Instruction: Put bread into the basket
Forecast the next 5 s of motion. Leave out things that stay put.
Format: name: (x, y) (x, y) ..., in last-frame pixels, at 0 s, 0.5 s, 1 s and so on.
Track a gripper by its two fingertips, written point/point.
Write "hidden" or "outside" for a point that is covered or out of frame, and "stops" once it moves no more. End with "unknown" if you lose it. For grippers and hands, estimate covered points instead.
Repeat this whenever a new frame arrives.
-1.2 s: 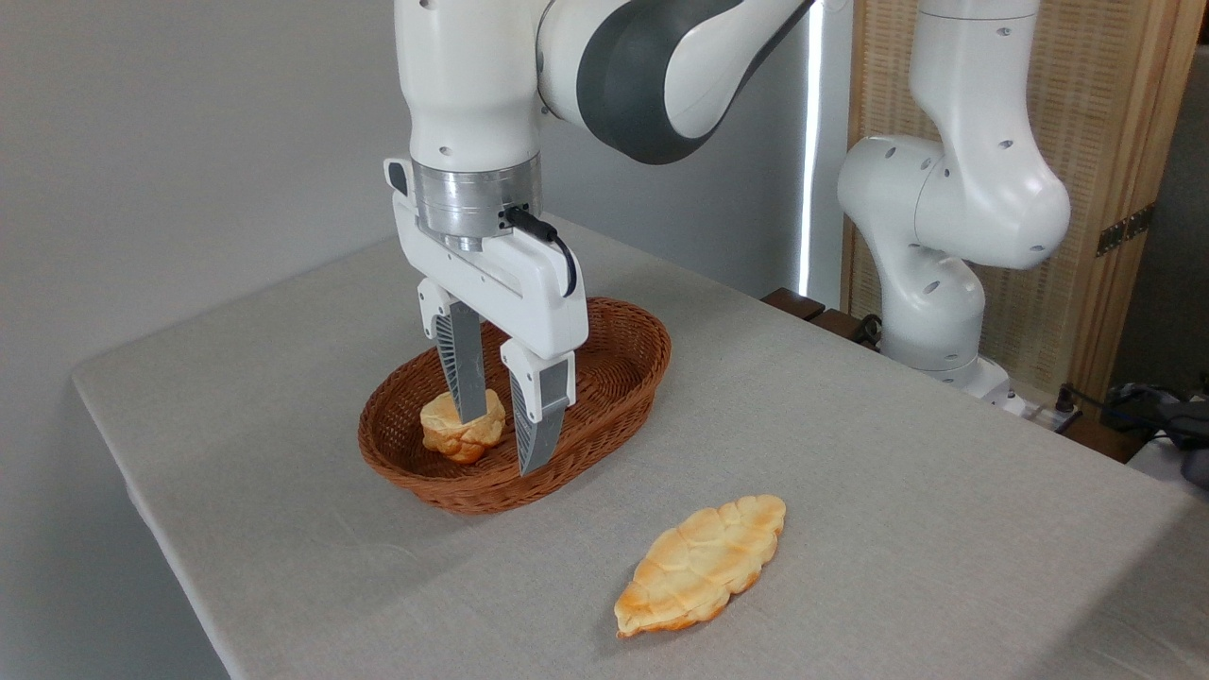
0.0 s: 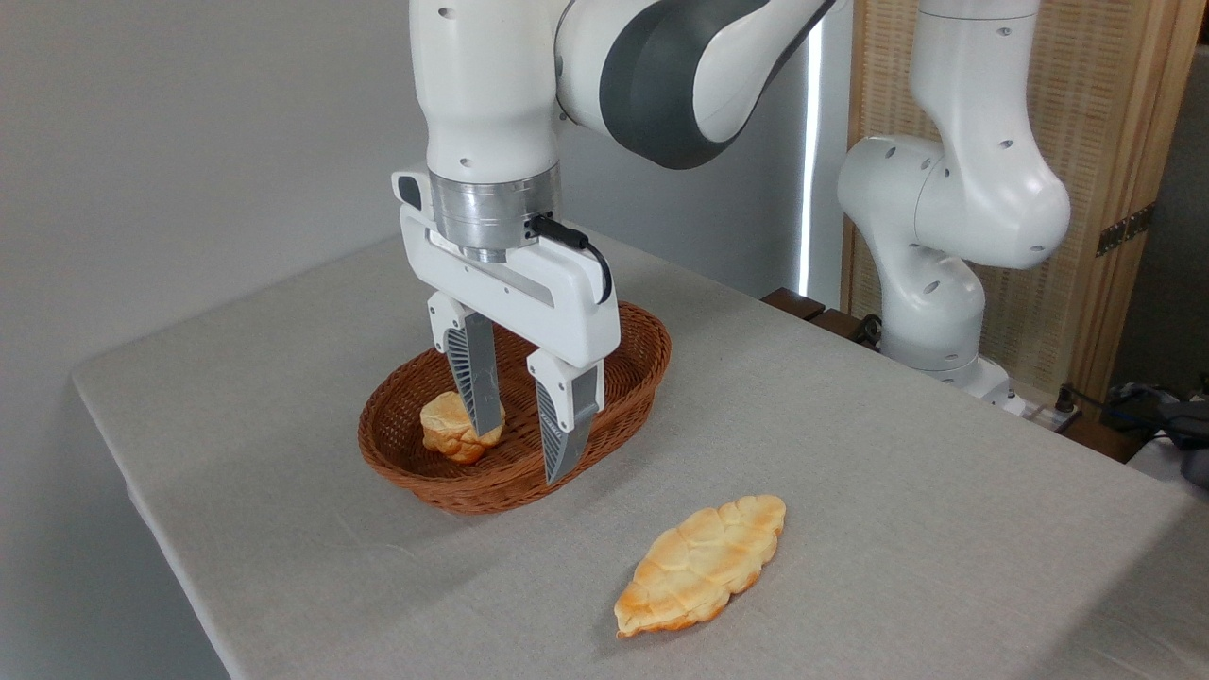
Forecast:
long oval bread: (701, 565) (701, 565) (701, 565) (701, 565) (701, 565) (699, 566) (698, 568) (685, 552) (653, 510) (585, 435) (511, 361)
robot gripper: (486, 434)/(553, 482) (561, 489)/(640, 536) (627, 546)/(712, 601) (623, 561)/(705, 620) (623, 572)/(701, 629) (628, 574)/(694, 623) (632, 575)/(686, 617) (622, 557)/(669, 595) (591, 509)/(636, 546) (526, 431)/(565, 465) (456, 352)/(488, 383)

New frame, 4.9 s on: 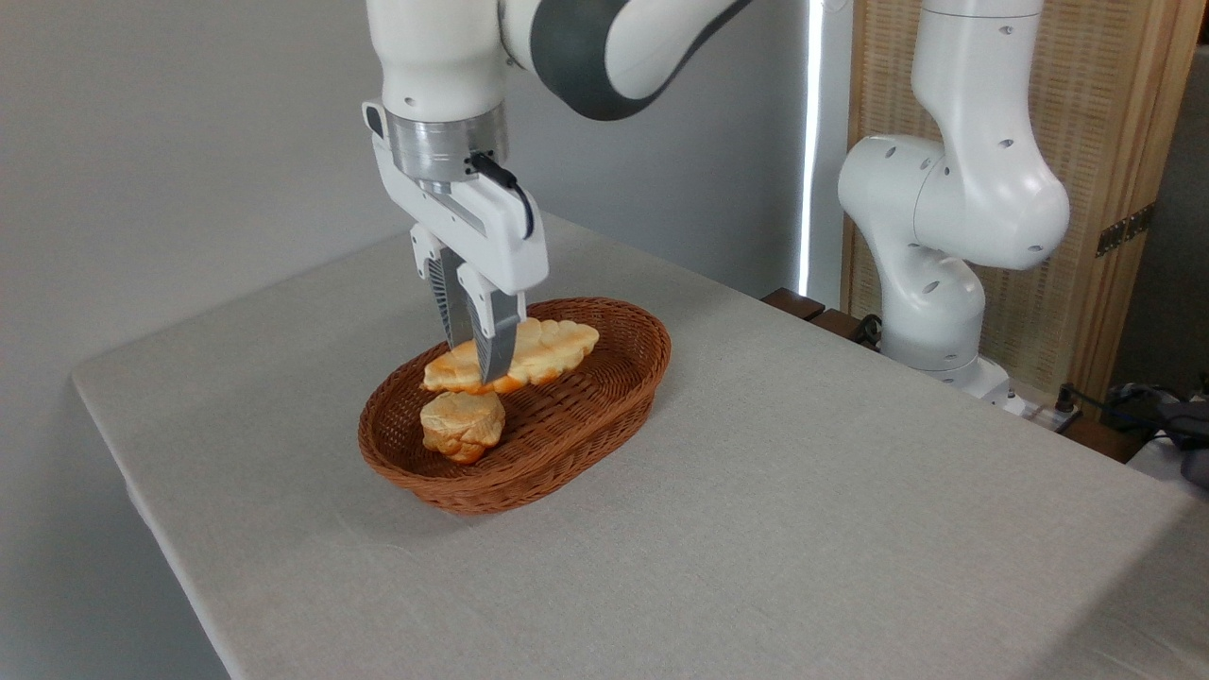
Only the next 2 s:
long oval bread: (510, 357) (513, 376) (519, 395) (533, 413) (533, 417)
robot gripper: (457, 353)/(487, 383) (454, 346)/(488, 381) (450, 341)/(490, 382) (447, 352)/(499, 396) (450, 376)/(518, 423)

